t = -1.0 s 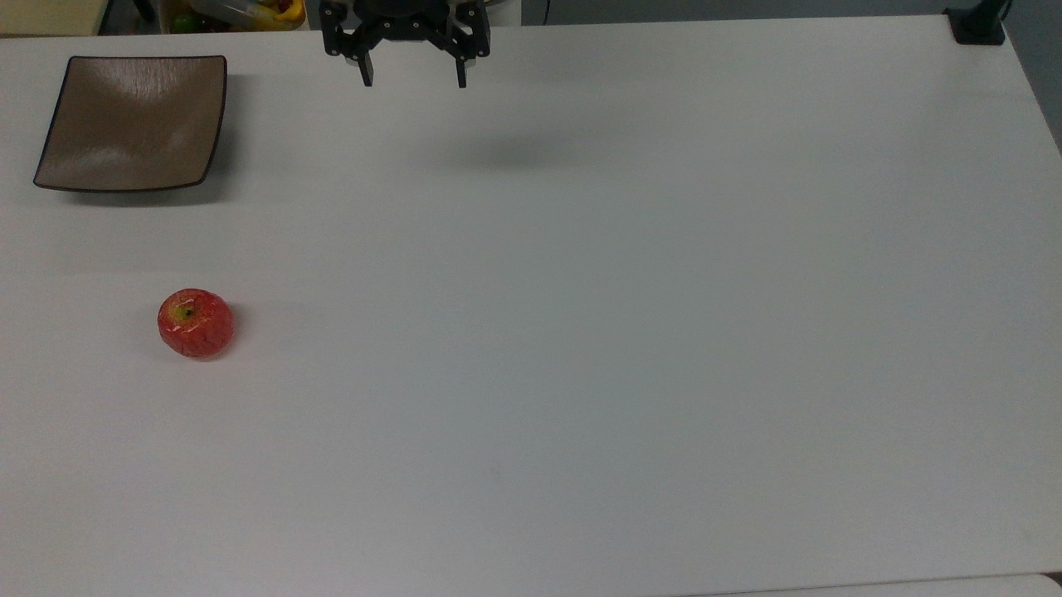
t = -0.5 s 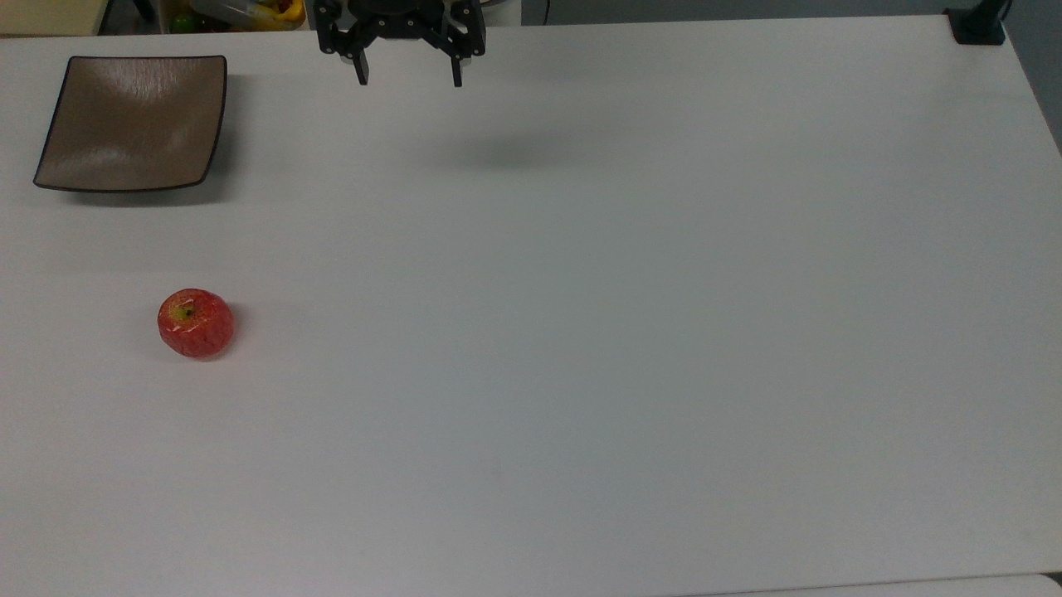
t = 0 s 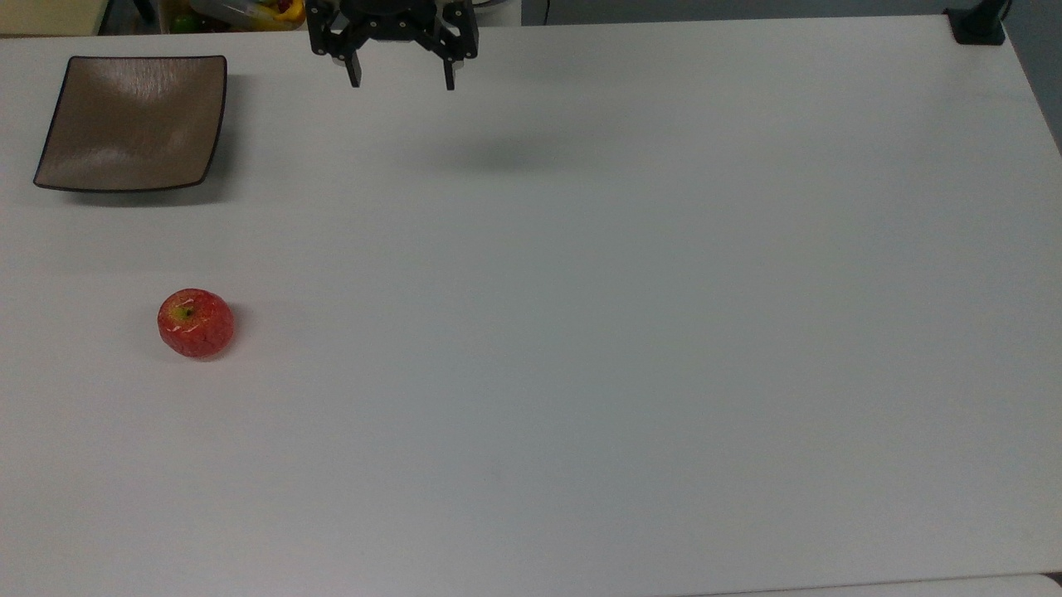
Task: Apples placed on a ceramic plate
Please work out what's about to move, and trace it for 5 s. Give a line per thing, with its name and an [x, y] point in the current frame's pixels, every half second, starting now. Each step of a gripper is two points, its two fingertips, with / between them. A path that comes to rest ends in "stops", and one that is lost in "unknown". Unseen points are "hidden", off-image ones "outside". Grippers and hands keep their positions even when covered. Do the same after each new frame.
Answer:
red apple: [196, 323] [196, 323] [196, 323] [196, 323] [196, 323] [196, 323] [196, 323] [196, 323] [192, 323] [169, 318] [136, 267]
black two-finger gripper: [355, 86]/[451, 90] [267, 139]/[361, 152] [197, 194]/[288, 214] [158, 234]/[244, 258] [140, 261]/[224, 286] [131, 286]/[214, 310] [138, 294]/[221, 318] [141, 304]/[222, 327] [152, 310]/[214, 331] [132, 307]/[190, 326] [96, 254]/[159, 273]

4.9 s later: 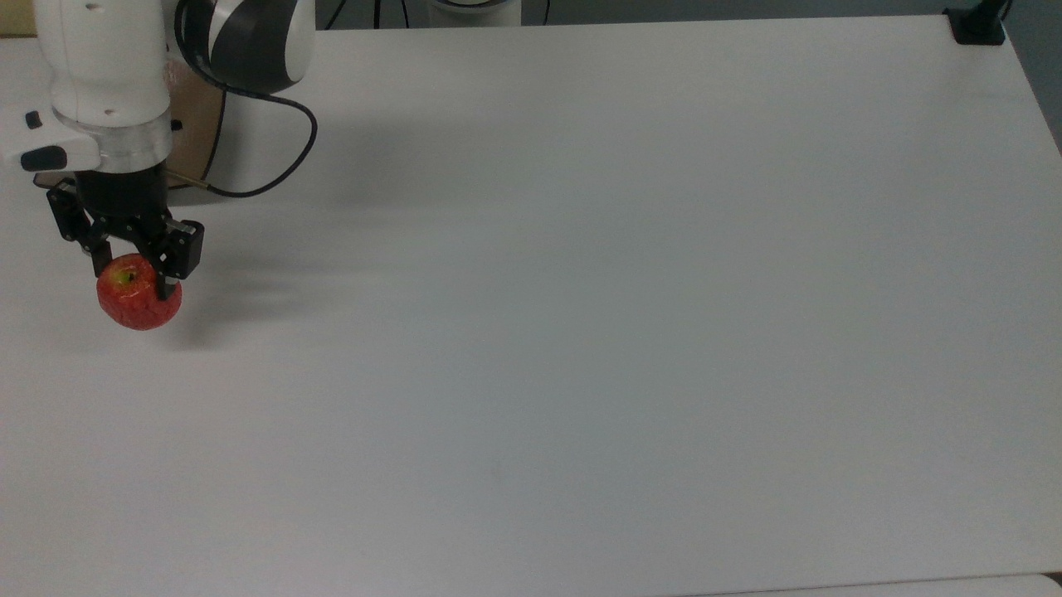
red apple: [139, 292] [123, 186] [121, 139] [129, 125] [135, 124] [141, 120] stops
black two-finger gripper: [100, 277]/[163, 298] [83, 180]/[149, 189] [82, 140]/[147, 135] [92, 131]/[155, 117] [99, 131]/[163, 113] [93, 131]/[168, 111] [79, 129]/[166, 114] [83, 114]/[179, 109] [156, 76]/[254, 73] [266, 61]/[363, 59] [340, 66]/[436, 67]

